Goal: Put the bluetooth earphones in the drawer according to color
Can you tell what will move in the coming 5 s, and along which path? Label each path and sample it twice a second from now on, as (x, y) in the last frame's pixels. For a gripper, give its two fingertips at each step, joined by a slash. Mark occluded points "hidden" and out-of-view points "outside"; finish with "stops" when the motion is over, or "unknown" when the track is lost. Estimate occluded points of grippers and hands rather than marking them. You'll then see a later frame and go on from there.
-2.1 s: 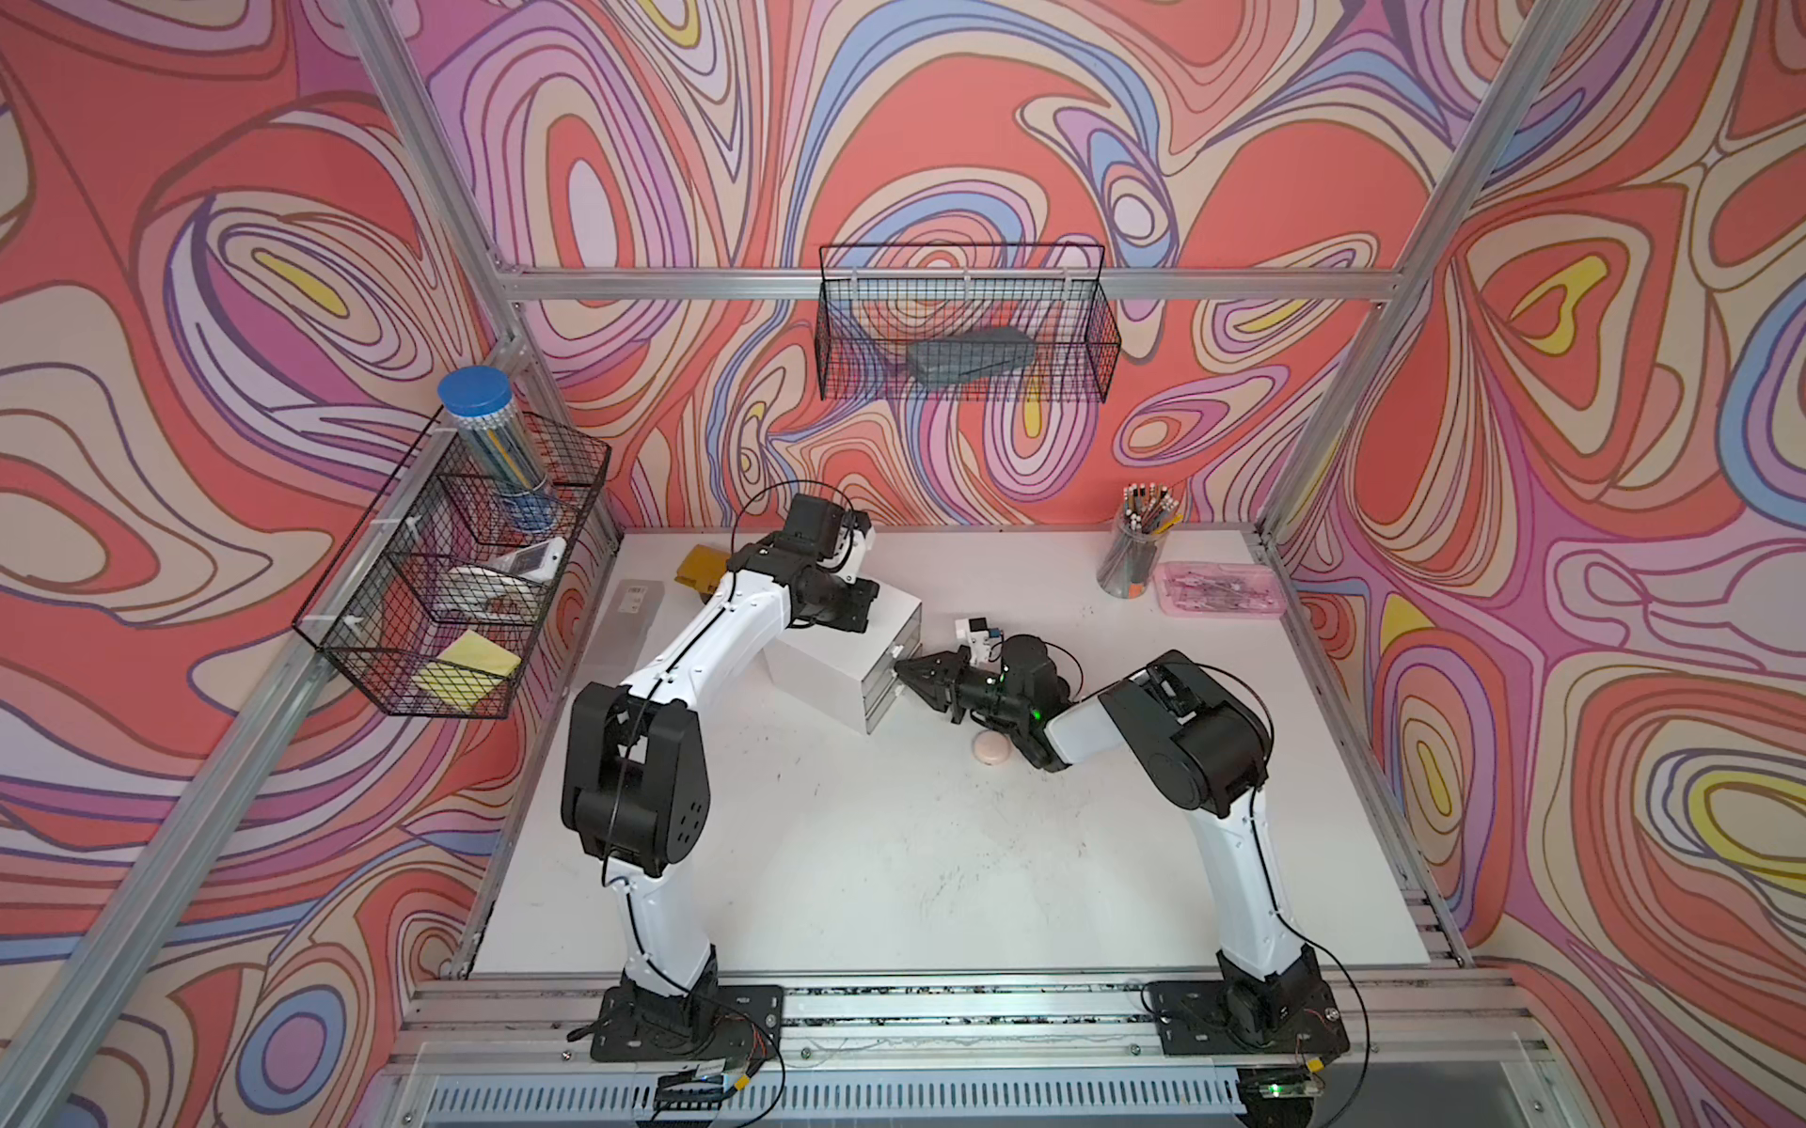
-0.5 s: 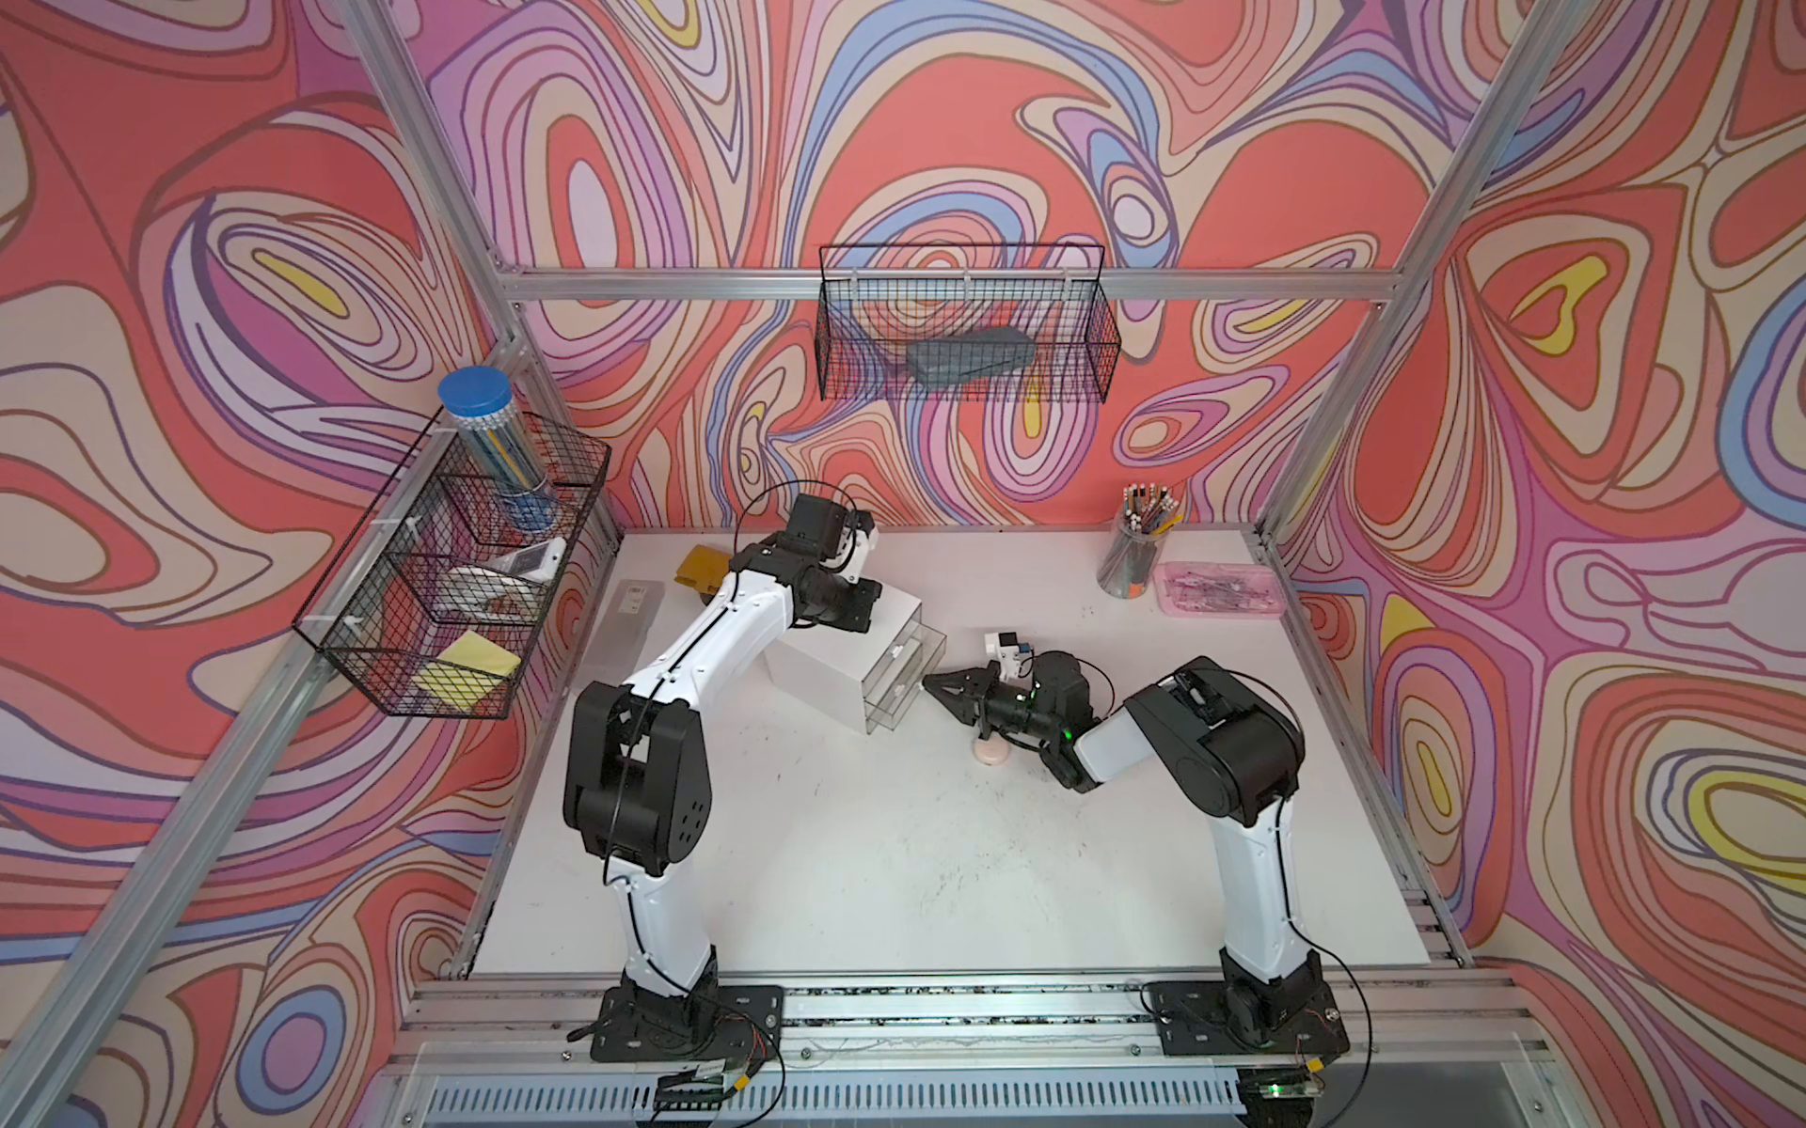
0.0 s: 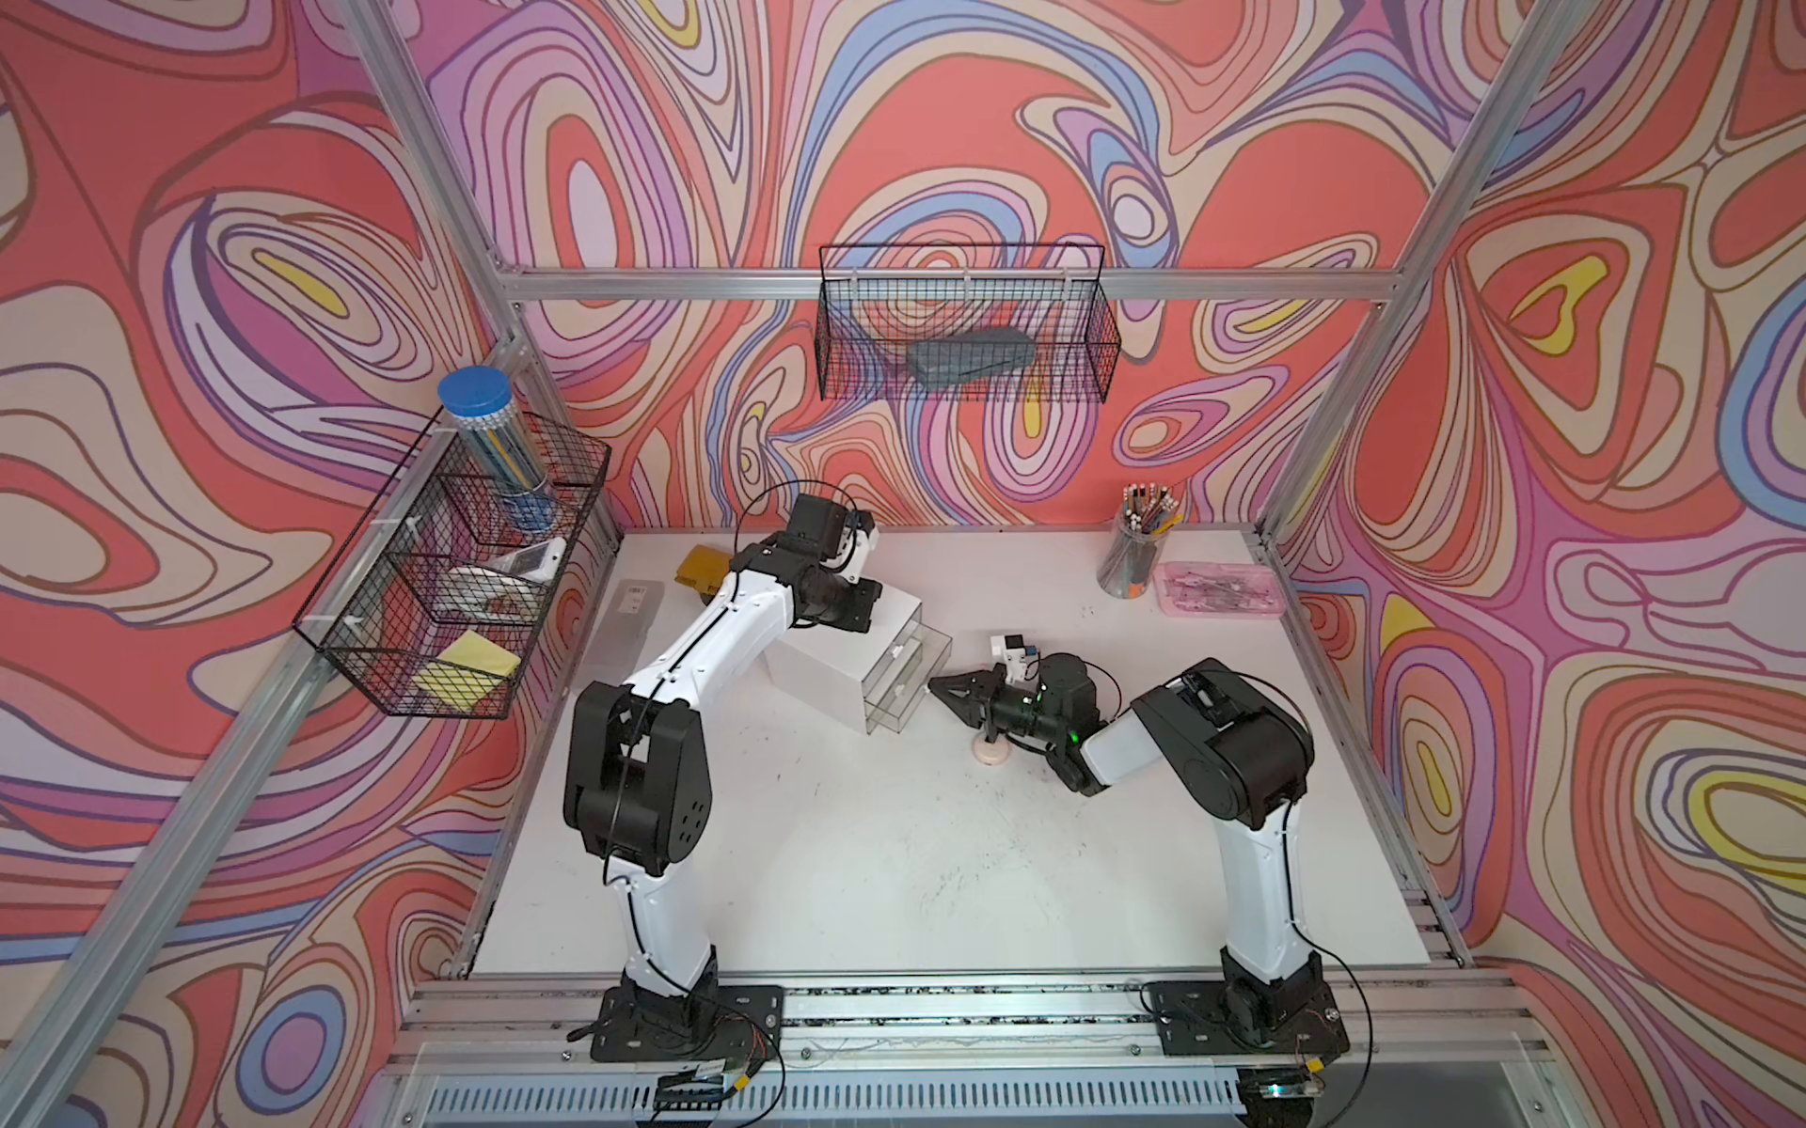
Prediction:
right gripper: (928, 685)/(931, 680) (931, 685)/(934, 680) (931, 688)/(934, 682) (933, 688)/(936, 682) (934, 688)/(937, 682) (940, 697)/(937, 677) (948, 693)/(940, 661) (953, 662)/(942, 636) (976, 646)/(966, 621) (1007, 668)/(1018, 653) (1033, 694)/(1067, 691)

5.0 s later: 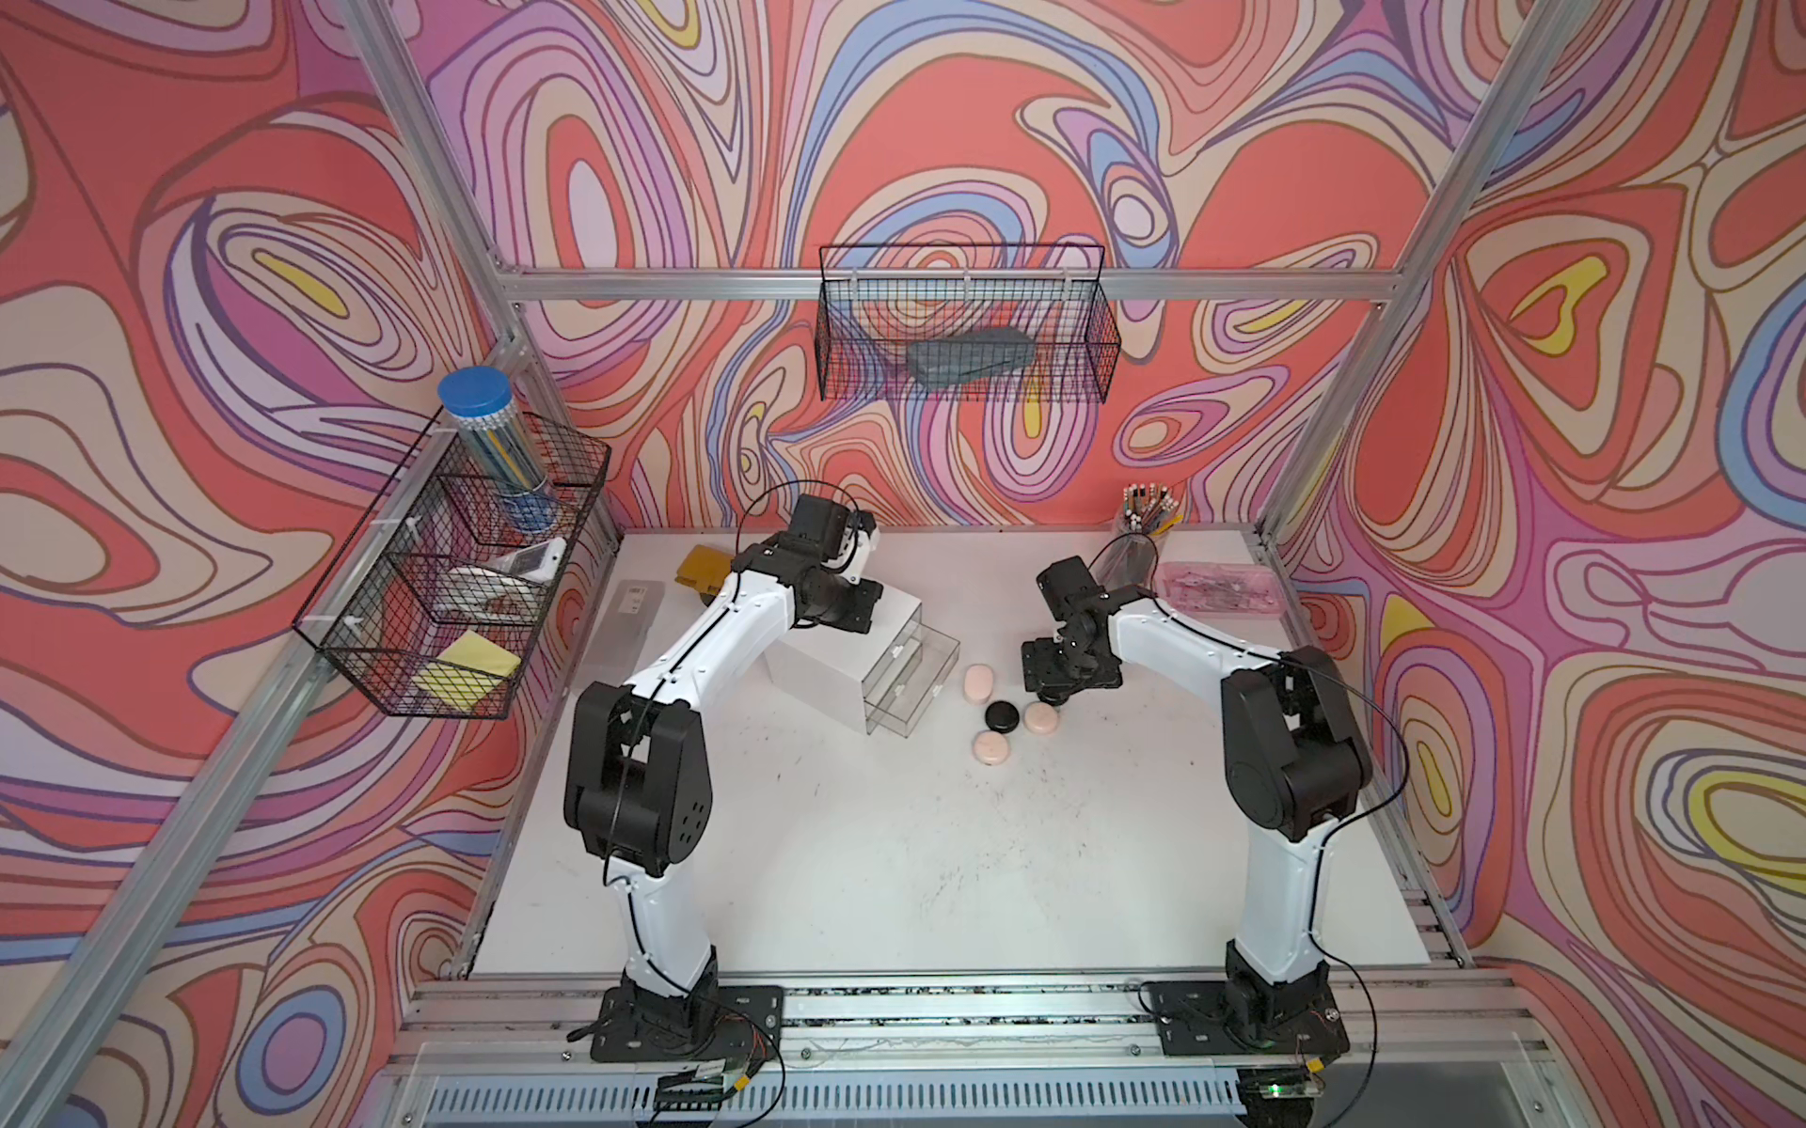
black round earphone case: (1053, 688) (1053, 688) (1053, 688) (1053, 688) (1052, 696) (995, 675) (938, 654) (917, 661) (909, 677) stops
right gripper: (1033, 694)/(1067, 691) (1033, 694)/(1068, 691) (1033, 694)/(1070, 691) (1036, 694)/(1070, 691) (1038, 699)/(1066, 696) (984, 681)/(1006, 672) (929, 662)/(945, 647) (907, 668)/(924, 650) (897, 682)/(917, 663) (909, 672)/(921, 647) (948, 684)/(950, 654)

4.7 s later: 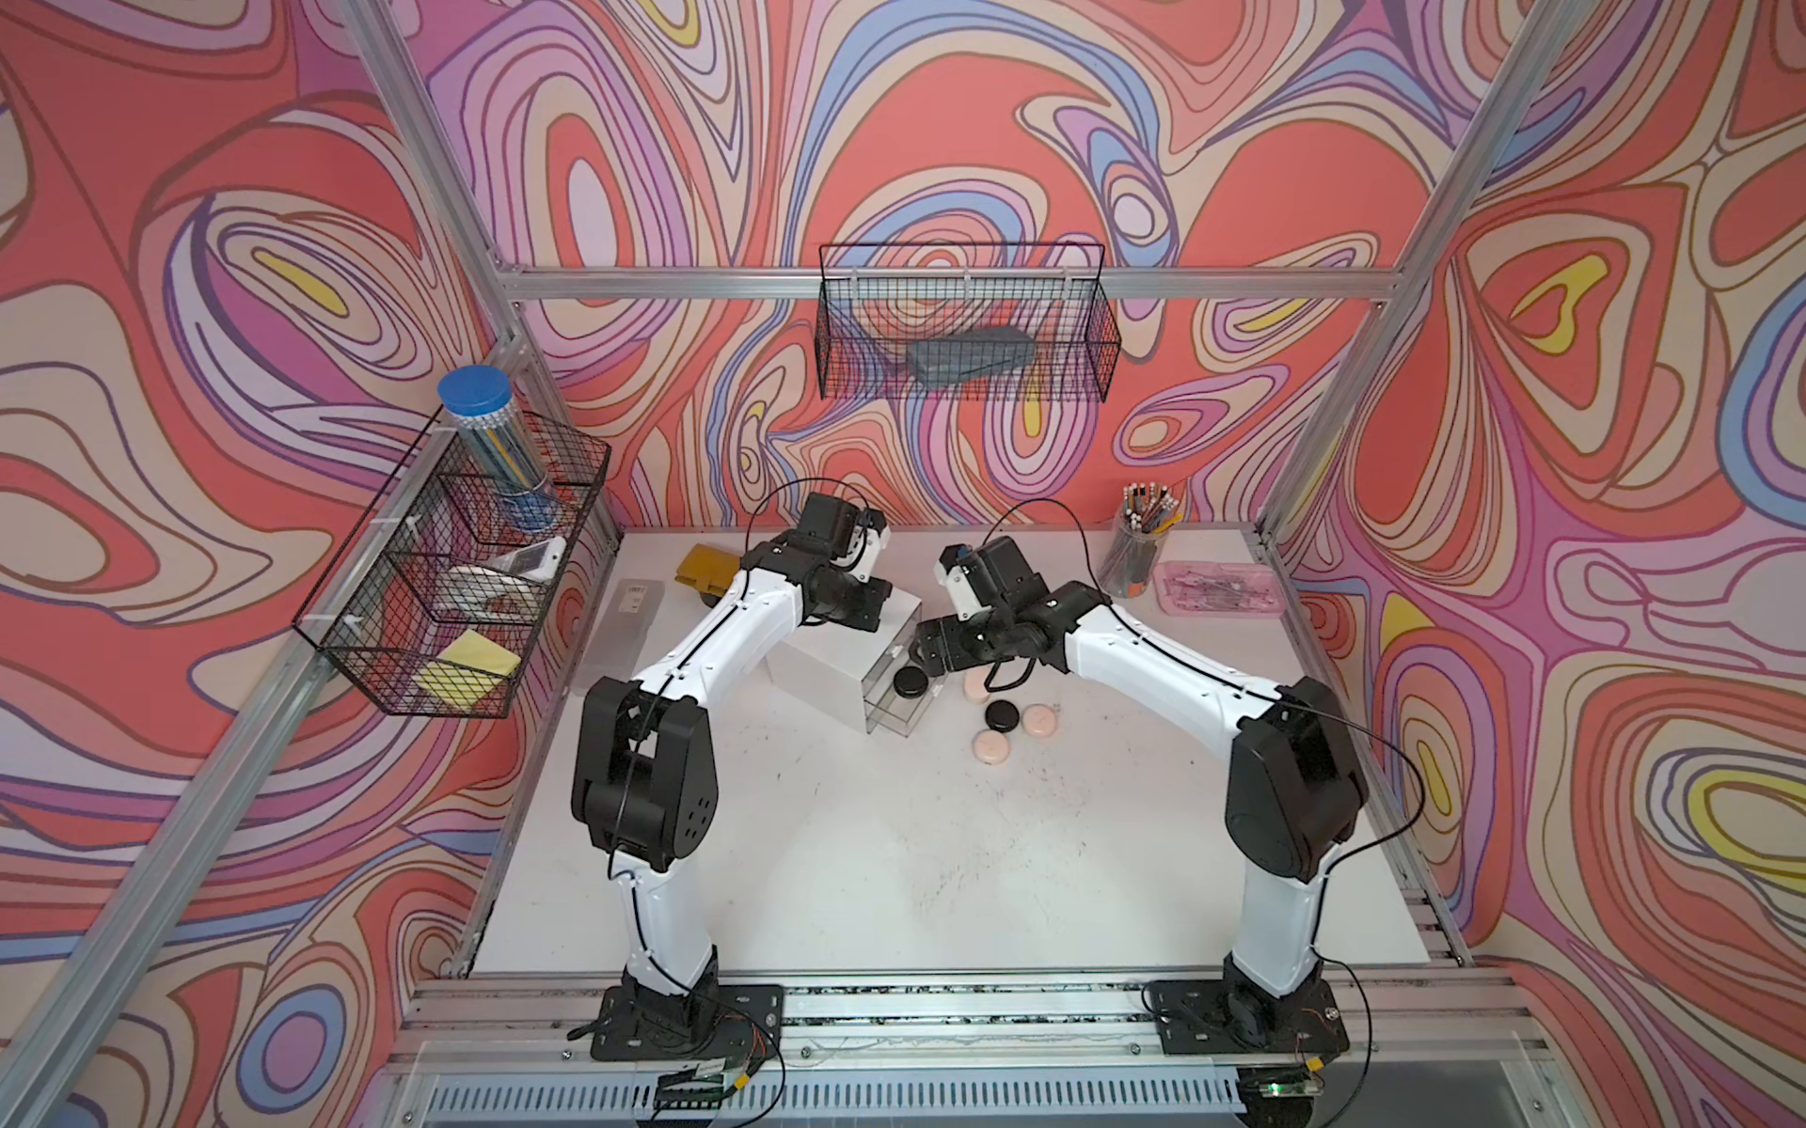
black round earphone case: (1002, 716) (1002, 716) (1002, 716) (1002, 716) (1002, 716) (1002, 716) (972, 676) (940, 651) (919, 658) stops
right gripper: (914, 668)/(923, 640) (971, 694)/(968, 663) (979, 722)/(1010, 716) (981, 725)/(1016, 716) (983, 725)/(1016, 716) (988, 725)/(1016, 716) (961, 684)/(982, 672) (931, 660)/(948, 645) (910, 667)/(928, 652) stops

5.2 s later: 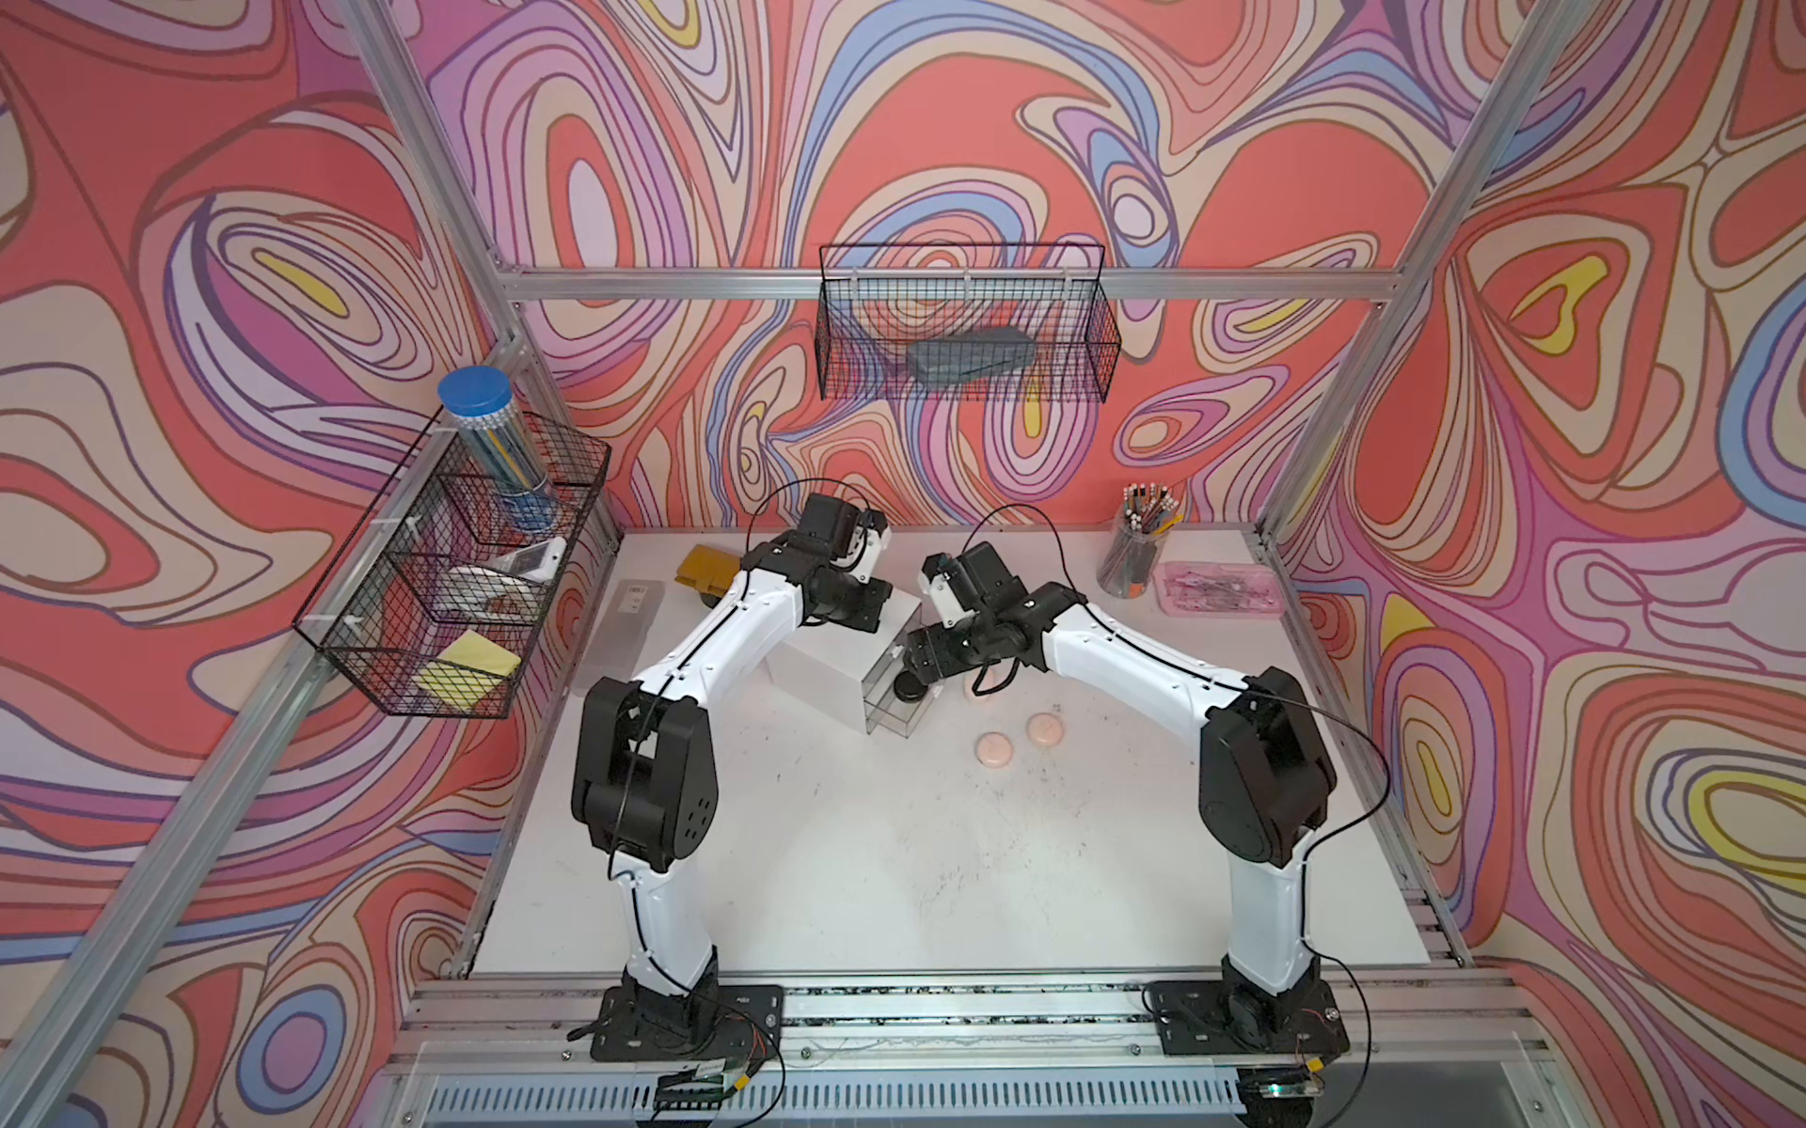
clear plastic drawer: (897, 674) (897, 674) (897, 674) (897, 674) (886, 668) (872, 662) (860, 656) stops
right gripper: (909, 674)/(920, 646) (941, 680)/(940, 650) (959, 674)/(957, 656) (956, 675)/(956, 668) (934, 666)/(934, 660) (917, 661)/(917, 655) (902, 658)/(902, 653) (898, 663)/(901, 658) (904, 674)/(903, 665) (907, 688)/(902, 675) (911, 702)/(900, 686)

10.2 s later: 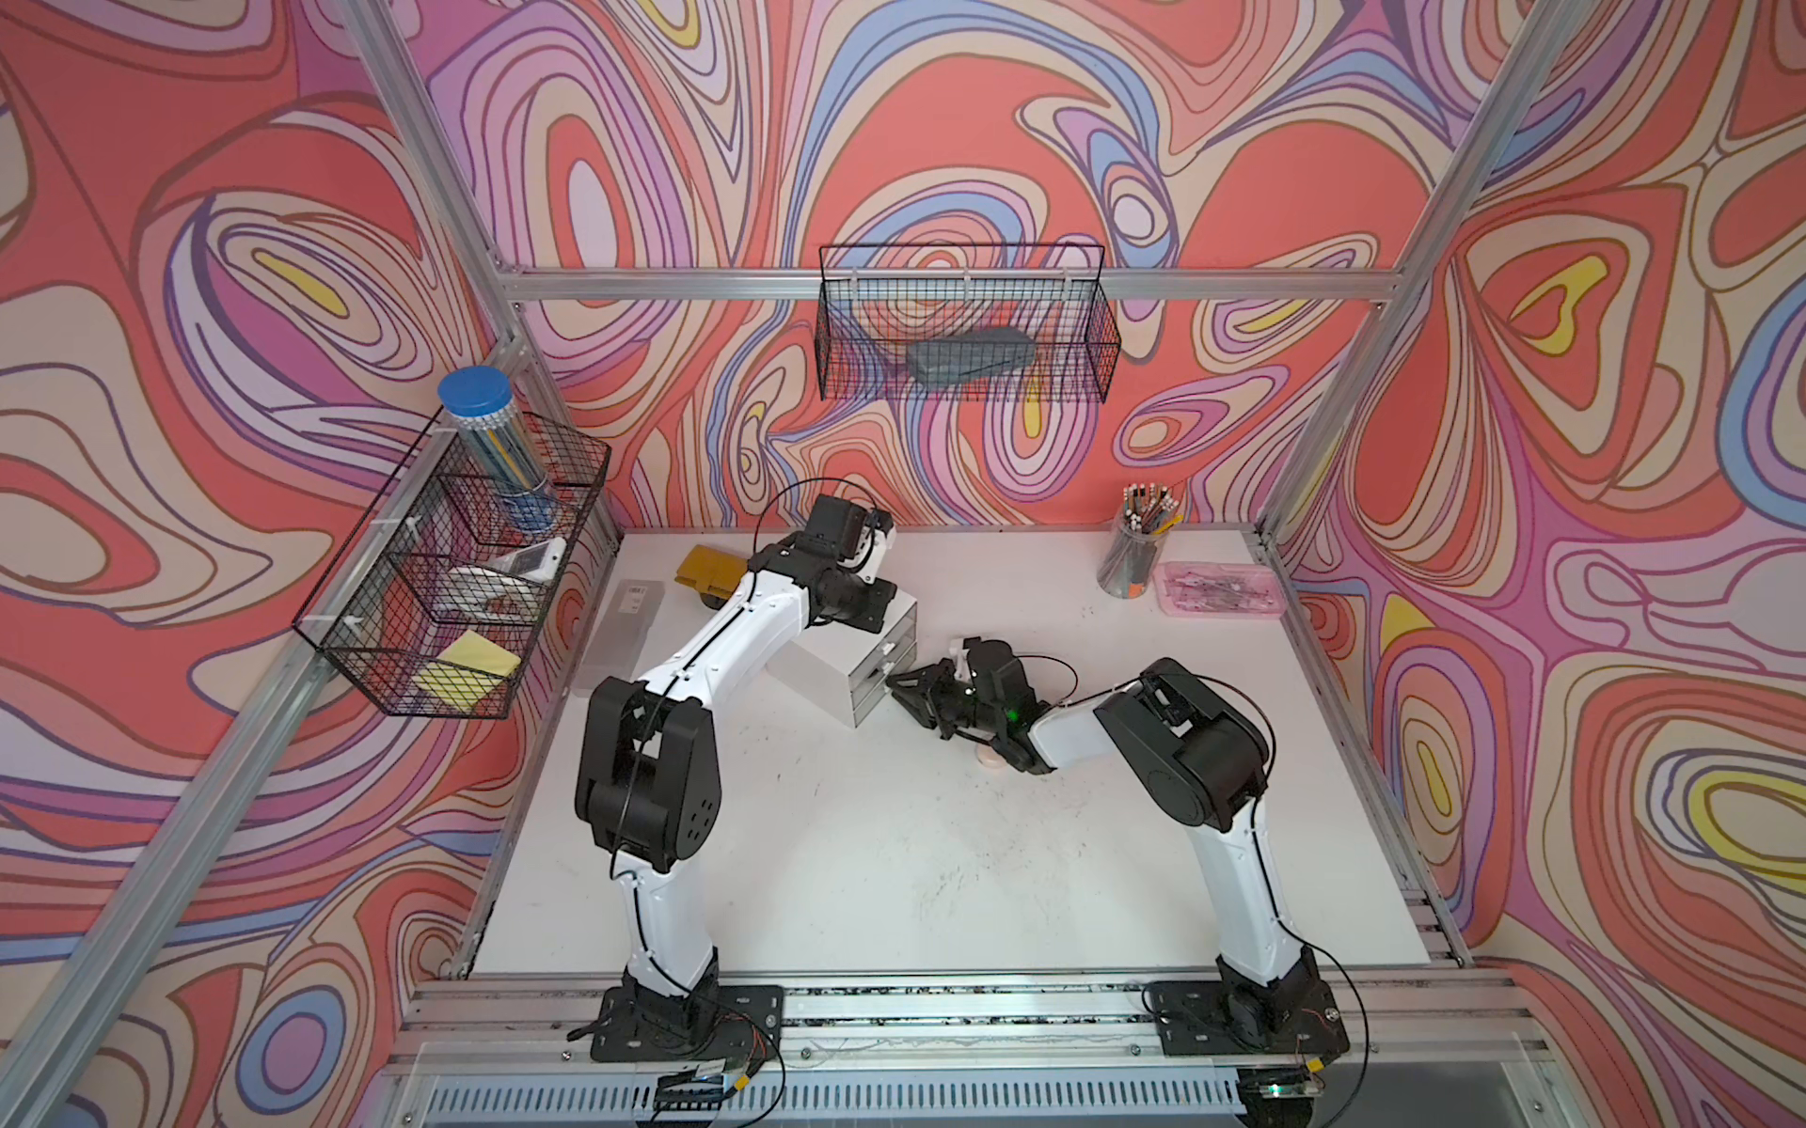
clear plastic drawer: (852, 666) (852, 666) (852, 666) (854, 668) (871, 677) (884, 684) stops
right gripper: (895, 694)/(886, 674) (892, 691)/(886, 676) (887, 686)/(886, 679) (888, 688)/(888, 682) (905, 697)/(905, 691) (918, 704)/(918, 698) (926, 711)/(926, 705) (928, 711)/(928, 705) (934, 719)/(931, 699) (940, 719)/(926, 685) (952, 677)/(938, 647)

